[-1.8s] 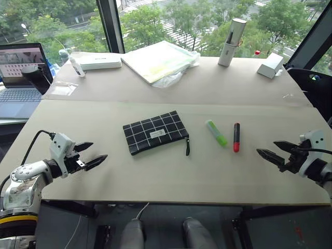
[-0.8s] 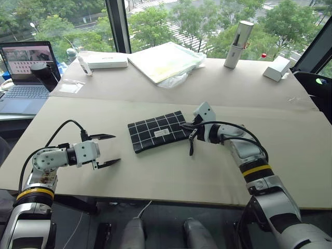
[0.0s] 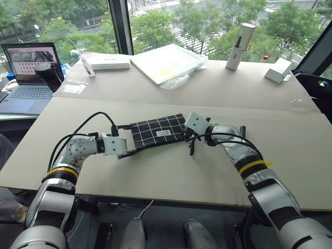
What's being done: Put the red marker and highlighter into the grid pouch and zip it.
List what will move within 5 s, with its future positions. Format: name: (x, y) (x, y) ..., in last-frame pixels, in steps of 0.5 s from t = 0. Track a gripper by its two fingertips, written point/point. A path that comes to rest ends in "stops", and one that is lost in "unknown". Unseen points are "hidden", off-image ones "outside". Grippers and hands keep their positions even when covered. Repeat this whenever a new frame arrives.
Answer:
black grid pouch: (162, 132) (161, 131) (159, 130) (156, 128) (161, 127) (165, 124) (166, 121) (165, 121) (164, 120) (165, 120) (169, 121)
left gripper: (138, 126)/(144, 148) (145, 134)/(147, 144) (147, 140)/(147, 142) (145, 139)/(145, 141) (149, 139)/(149, 141) (152, 135)/(153, 137) (154, 129)/(155, 131) (153, 130)/(154, 132) (154, 130)/(155, 132) (155, 130)/(156, 132) (157, 129)/(158, 131)
right gripper: (183, 128)/(182, 132) (182, 128)/(181, 131) (187, 128)/(184, 132) (192, 137)/(184, 144) (197, 132)/(187, 138) (199, 129)/(190, 134) (198, 130)/(191, 133) (189, 131)/(187, 132) (169, 134)/(167, 136) (180, 136)/(175, 137) (214, 134)/(204, 137)

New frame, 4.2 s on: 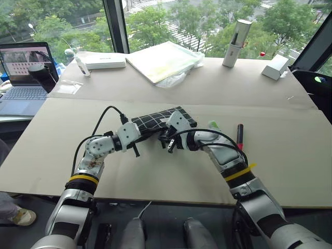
black grid pouch: (163, 120) (167, 120) (170, 121) (174, 121) (172, 120) (169, 119) (167, 120) (169, 120) (169, 120) (169, 121) (168, 122)
red and black marker: (240, 138) (241, 139) (242, 139) (241, 139) (243, 139) (240, 124) (208, 110) (204, 123) (198, 119) hidden hidden
right gripper: (160, 136)/(158, 138) (194, 135)/(187, 137) (227, 134)/(215, 136) (253, 134)/(237, 136) (248, 134)/(239, 137) (241, 123)/(236, 125) (207, 107)/(203, 113) (201, 119)/(199, 124) (195, 116)/(194, 121) (167, 123)/(165, 127) (164, 120)/(164, 129)

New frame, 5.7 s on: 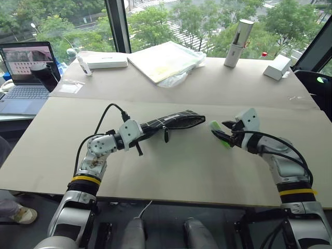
green highlighter: (221, 134) (222, 134) (223, 129) (205, 128) hidden hidden hidden hidden hidden hidden hidden
right gripper: (222, 122)/(211, 130) (226, 131)/(216, 136) (225, 127)/(217, 130) (206, 123)/(202, 133) (199, 119)/(198, 130) (191, 113)/(193, 126) (184, 108)/(188, 123) (187, 115)/(185, 126) (173, 125)/(171, 131) (174, 131)/(172, 133) (207, 125)/(203, 128)

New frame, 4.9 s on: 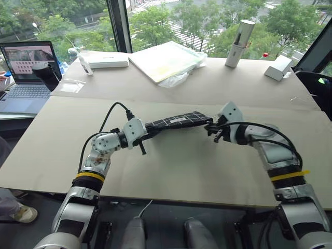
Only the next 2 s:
black grid pouch: (177, 122) (176, 123) (181, 129) (185, 134) (188, 139)
left gripper: (161, 128)/(162, 130) (160, 128)/(161, 130) (164, 128)/(165, 136) (168, 128)/(169, 142) (165, 123)/(172, 139)
right gripper: (206, 126)/(204, 128) (208, 125)/(202, 132) (221, 129)/(214, 137) (234, 134)/(227, 142) (246, 136)/(238, 145)

